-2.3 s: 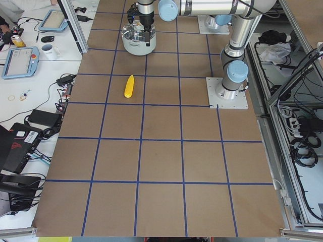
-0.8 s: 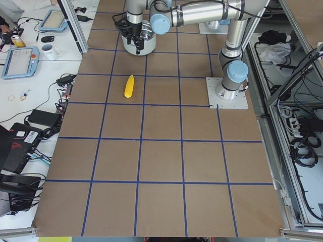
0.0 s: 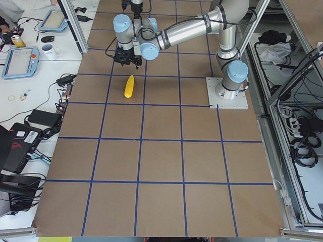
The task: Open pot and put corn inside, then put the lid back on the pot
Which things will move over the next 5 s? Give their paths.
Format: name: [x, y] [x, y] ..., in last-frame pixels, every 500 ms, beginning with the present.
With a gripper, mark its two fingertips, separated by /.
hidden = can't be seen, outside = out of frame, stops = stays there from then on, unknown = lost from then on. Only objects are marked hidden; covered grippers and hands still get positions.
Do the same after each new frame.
yellow corn cob: [129, 86] [129, 86] [129, 86] [129, 86] [129, 86] [128, 78] [127, 65] [126, 52] [130, 38] [135, 28] [136, 31]
glass pot lid: [138, 25] [139, 17] [140, 8] [141, 1] hidden hidden hidden hidden hidden hidden hidden
robot's left gripper: [137, 69]/[123, 66] [131, 80]/[117, 77] [132, 82]/[118, 82] [134, 86]/[121, 87] [135, 88]/[122, 89] [134, 90]/[125, 90] [130, 85]/[124, 85] [128, 59]/[122, 58] [132, 36]/[127, 35] [137, 31]/[133, 29] [138, 33]/[134, 32]
robot's right gripper: [137, 30]/[138, 23] [137, 29]/[138, 25] [136, 22]/[137, 18] outside outside stops

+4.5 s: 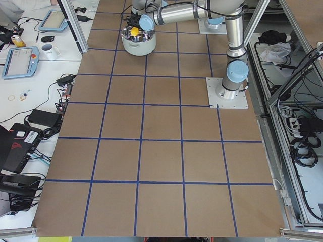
yellow corn cob: [135, 28] [136, 31] [136, 33] [136, 35] stops
glass pot lid: hidden hidden hidden hidden hidden hidden [138, 21] [137, 27] [138, 30] stops
robot's left gripper: [137, 31]/[133, 29] [138, 33]/[134, 32] [140, 34]/[131, 32] [140, 32]/[129, 27] [133, 34]/[124, 24] [126, 46]/[121, 35] [134, 46]/[129, 35] [141, 45]/[137, 34] [140, 45]/[140, 35] [141, 39]/[143, 30] [146, 36]/[148, 27]
robot's right gripper: outside outside outside outside outside outside [134, 14]/[136, 11] [136, 25]/[137, 22] [137, 27]/[138, 24] stops

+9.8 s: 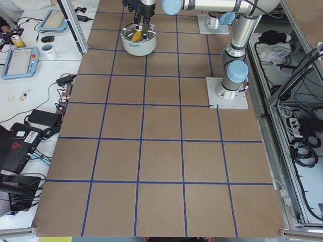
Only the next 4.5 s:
robot's right gripper: [137, 29]/[139, 25] [137, 28]/[138, 25] [136, 28]/[137, 24] [136, 27]/[137, 24] [136, 27]/[137, 24] [136, 27]/[137, 24] [136, 27]/[137, 23] [136, 19]/[137, 15] outside outside

